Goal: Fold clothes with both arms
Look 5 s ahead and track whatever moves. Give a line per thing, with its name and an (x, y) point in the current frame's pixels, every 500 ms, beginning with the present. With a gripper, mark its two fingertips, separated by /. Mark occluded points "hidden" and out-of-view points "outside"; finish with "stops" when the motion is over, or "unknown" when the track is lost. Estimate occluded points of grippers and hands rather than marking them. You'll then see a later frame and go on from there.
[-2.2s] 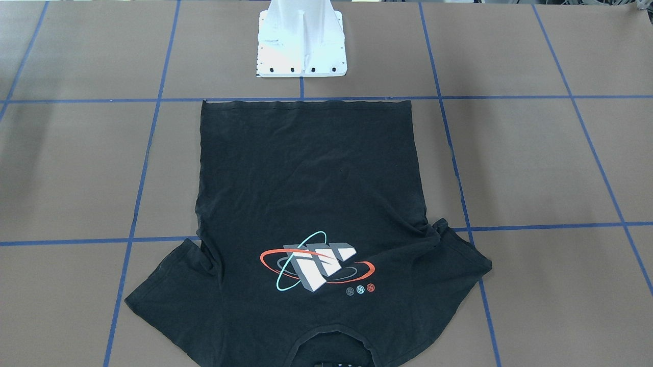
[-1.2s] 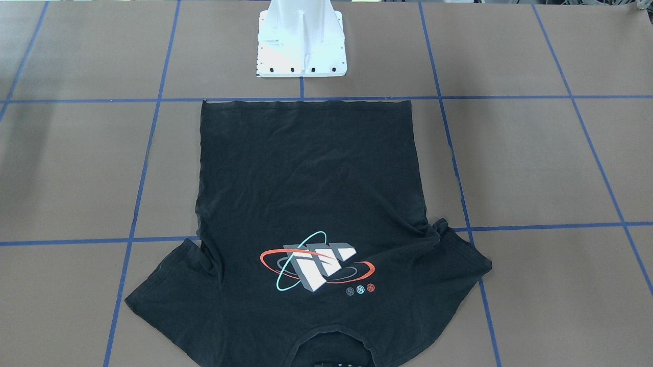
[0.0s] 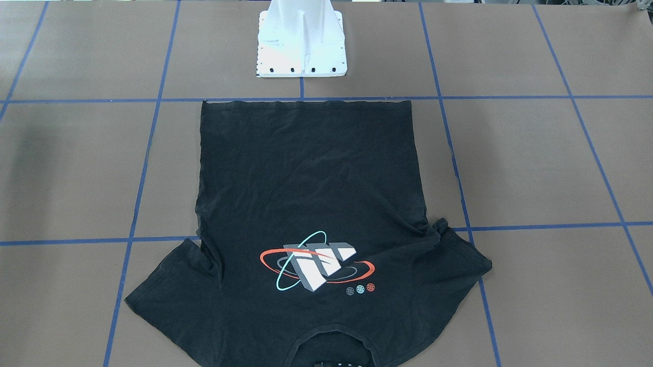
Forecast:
robot's left gripper: outside outside/(618, 212) outside/(607, 212) stops
robot's right gripper: outside (48, 262)/outside (116, 286)/(72, 295) (144, 293)/(103, 299) (146, 296)/(109, 301) (145, 302)/(119, 305) (133, 303)/(132, 303) (140, 301)/(140, 301) (186, 303)/(185, 303) (246, 290)/(245, 290) (267, 287)/(266, 287)

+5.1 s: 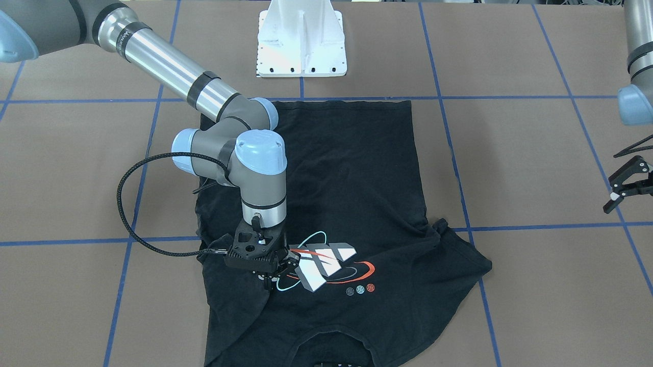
robot's left gripper: outside/(606, 213) (647, 240)/(598, 213) (605, 253)/(559, 231) (544, 270)/(502, 256) (505, 277)/(477, 270) (496, 275)/(474, 270) (497, 273)/(476, 269) (488, 271)/(483, 270) (481, 269)/(480, 269) (458, 285)/(457, 285) (423, 294)/(422, 294)
robot's right gripper: (269, 287)/(269, 287) (276, 290)/(264, 288) (266, 283)/(222, 280) (184, 272)/(134, 276) (140, 263)/(89, 270) stops

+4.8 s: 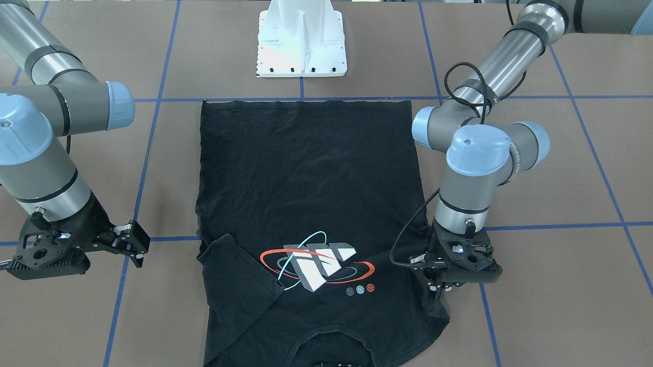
robot's left gripper: (438, 296)/(437, 296) (389, 284)/(388, 284) (372, 290)/(371, 290) (373, 288)/(355, 291) (406, 247)/(363, 245) (438, 195)/(397, 186) (460, 162)/(422, 152) (442, 137)/(409, 130) (423, 117)/(395, 112) (414, 109)/(395, 107) (416, 108)/(398, 107)
robot's right gripper: (140, 263)/(88, 269) (141, 263)/(90, 269) (143, 263)/(92, 268) (145, 262)/(94, 267) (146, 262)/(95, 267) (158, 238)/(110, 242) (172, 166)/(130, 168) (186, 120)/(148, 122) (187, 115)/(149, 116) stops

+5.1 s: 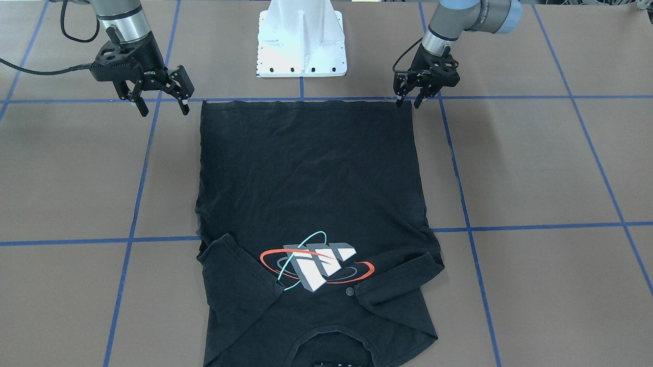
robot's left gripper: (415, 108)/(398, 107) (410, 106)/(398, 105) (403, 105)/(403, 105) (401, 102)/(400, 101) stops
robot's right gripper: (186, 115)/(149, 116) (186, 115)/(149, 116) (187, 115)/(149, 116) (188, 112)/(152, 112) (197, 104)/(163, 104) (210, 106)/(179, 107) (211, 104)/(192, 104) (211, 102)/(196, 103) stops

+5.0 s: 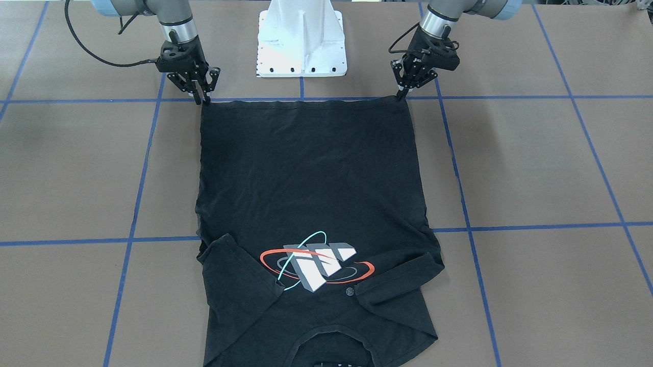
black T-shirt with logo: (314, 236) (314, 236) (314, 232) (313, 214) (311, 192) (309, 187) (310, 218) (310, 225) (309, 230) stops
robot's left gripper: (400, 100)/(399, 100) (399, 99)/(399, 99) (399, 81)/(399, 81) (401, 38)/(400, 38) (399, 25)/(399, 25) (391, 84)/(391, 84) (414, 147)/(414, 147) (433, 181)/(432, 181) (444, 235)/(443, 235) (449, 268)/(448, 268) (456, 269)/(441, 268)
robot's right gripper: (209, 105)/(200, 105) (208, 107)/(208, 107) (206, 97)/(205, 97) (202, 35)/(202, 35) (203, 22)/(203, 22) (200, 81)/(200, 81) (179, 146)/(179, 146) (172, 184)/(172, 184) (173, 221)/(172, 221) (171, 248)/(171, 248) (171, 256)/(169, 255)

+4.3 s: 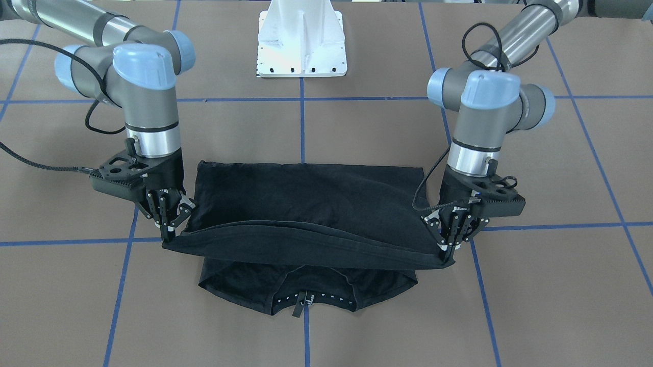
black T-shirt with logo: (309, 232) (310, 232) (311, 232) (311, 232) (311, 232) (311, 232) (311, 232) (313, 232) (322, 233) (337, 242) (352, 260)
robot's left gripper: (446, 259)/(445, 259) (450, 270)/(449, 270) (460, 258)/(428, 253) (467, 215)/(429, 203) (447, 189)/(415, 177) (433, 184)/(405, 175) (422, 180)/(403, 174) (415, 178)/(408, 176) (422, 176)/(421, 176) (464, 230)/(463, 229) (497, 319)/(496, 319)
robot's right gripper: (170, 239)/(169, 239) (172, 253)/(171, 252) (177, 260)/(158, 254) (181, 246)/(139, 237) (186, 241)/(143, 233) (188, 240)/(146, 232) (190, 239)/(147, 232) (191, 238)/(148, 231) (194, 236)/(152, 229) (205, 228)/(163, 222) (213, 222)/(170, 217)

